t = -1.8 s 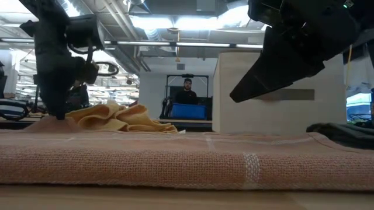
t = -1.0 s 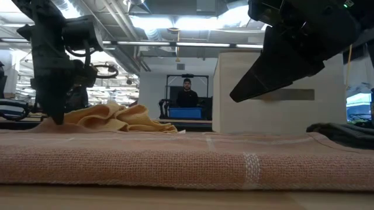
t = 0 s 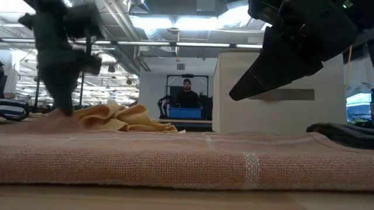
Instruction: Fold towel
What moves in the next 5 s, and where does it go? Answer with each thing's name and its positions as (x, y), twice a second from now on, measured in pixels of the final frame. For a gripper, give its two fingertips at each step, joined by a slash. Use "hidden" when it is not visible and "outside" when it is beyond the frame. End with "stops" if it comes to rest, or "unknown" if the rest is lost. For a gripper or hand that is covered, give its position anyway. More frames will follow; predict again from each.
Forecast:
pink striped towel: (182, 155) (169, 149) (167, 146) (167, 146) (167, 147) (170, 146) (174, 147) (179, 151) (185, 153) (187, 156) (187, 159)
robot's left gripper: (71, 115)/(71, 115) (84, 115)/(84, 115) (93, 106)/(93, 106) (91, 108)/(93, 110) (35, 114)/(33, 111) outside (27, 112)/(23, 110) (55, 120)/(45, 122) (49, 131)/(36, 135) (17, 137)/(5, 140) (26, 120)/(15, 117)
robot's right gripper: (230, 97)/(233, 98) (230, 97)/(233, 98) (230, 97)/(233, 98) (231, 97)/(233, 98) (236, 112)/(234, 112) (261, 158)/(254, 148) (264, 128)/(251, 126) (244, 154)/(235, 146) (270, 170)/(253, 160) (293, 181)/(270, 168) (262, 105)/(244, 107)

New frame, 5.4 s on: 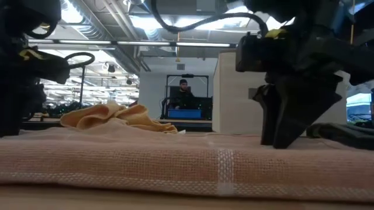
pink striped towel: (187, 160) (187, 162) (187, 162) (187, 162) (187, 163) (187, 163) (187, 163) (187, 163) (187, 163) (187, 166) (187, 168)
robot's left gripper: outside (19, 111)/(3, 104) (53, 133)/(48, 137) (41, 141)/(38, 144) (70, 118)/(67, 119) (45, 135)/(43, 139) (85, 86)/(80, 83) outside (11, 11)/outside outside outside
robot's right gripper: (284, 158)/(271, 155) (259, 111)/(249, 114) (254, 142)/(251, 140) (263, 148)/(261, 145) (246, 135)/(244, 132) (258, 144)/(256, 140) (237, 110)/(235, 112) (264, 6)/(241, 27) outside/(340, 5) outside outside

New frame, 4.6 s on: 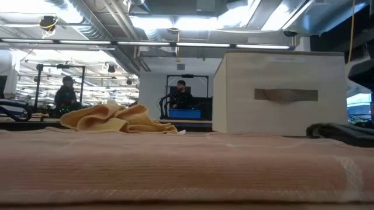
robot's right gripper: outside outside outside (361, 59)/(312, 61) (318, 149)/(294, 143) (303, 147)/(283, 141) (304, 132)/(283, 130) (306, 150)/(287, 145) (300, 157)/(282, 151) (300, 158)/(282, 152) (296, 162)/(291, 160)

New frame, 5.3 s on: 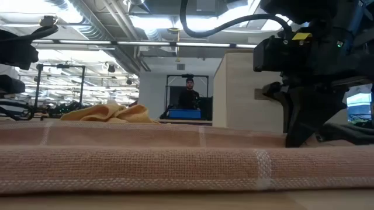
pink striped towel: (184, 156) (175, 132) (149, 91) (152, 73) (185, 76) (178, 125) (180, 137) (187, 143) (185, 144) stops
robot's left gripper: outside (5, 87)/(5, 87) (40, 44)/(40, 44) (43, 30)/(43, 30) outside (11, 99)/(11, 99) outside outside outside outside outside
robot's right gripper: (292, 160)/(291, 160) (272, 98)/(272, 98) (267, 53)/(267, 53) (269, 26)/(269, 26) outside (299, 123)/(299, 123) (292, 128)/(291, 128) (311, 110)/(300, 110) (269, 84)/(253, 97) (291, 170)/(272, 160) (248, 81)/(238, 92)

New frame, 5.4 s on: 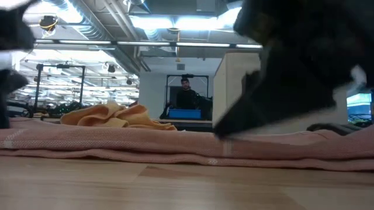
pink striped towel: (184, 146) (184, 146) (184, 146) (184, 146) (183, 146) (180, 146) (175, 145) (174, 145) (173, 144) (173, 143) (172, 139)
robot's left gripper: (3, 134)/outside outside (81, 42)/(73, 27) (89, 57)/(86, 45) (76, 79)/(71, 69) (81, 74)/(75, 62) (115, 80)/(107, 73) (150, 120)/(145, 121) (170, 127)/(166, 129) (185, 144)/(183, 148) (184, 145)/(182, 148)
robot's right gripper: (215, 134)/(213, 132) (226, 155)/(219, 146) (252, 41)/(248, 54) (329, 109)/(330, 118) (332, 150)/(342, 159) (288, 140)/(303, 155) (264, 138)/(279, 153) (263, 138)/(275, 150) (259, 135)/(271, 147) (258, 134)/(269, 145) (245, 117)/(248, 121)

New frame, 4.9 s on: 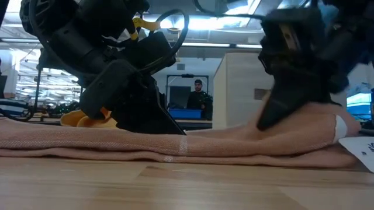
pink striped towel: (172, 142) (144, 131) (135, 129) (133, 130) (131, 131) (128, 130) (119, 127) (112, 126) (108, 125) (101, 122) (97, 125)
robot's left gripper: (184, 145)/(183, 148) (186, 142)/(184, 145) (116, 132)/(108, 134) (149, 145)/(144, 147) (142, 97)/(135, 93) (92, 140)/(84, 142) (107, 141)/(99, 143) (106, 120)/(97, 119) (45, 141)/(28, 144) (60, 144)/(44, 147) (60, 144)/(44, 147)
robot's right gripper: (256, 129)/(258, 131) (197, 72)/(199, 74) (204, 80)/(205, 81) (185, 62)/(186, 63) (174, 75)/(176, 77) (163, 64)/(165, 66) (137, 67)/(138, 70) (124, 72)/(126, 75) (119, 68)/(121, 71) (82, 66)/(84, 69) (79, 81)/(81, 84)

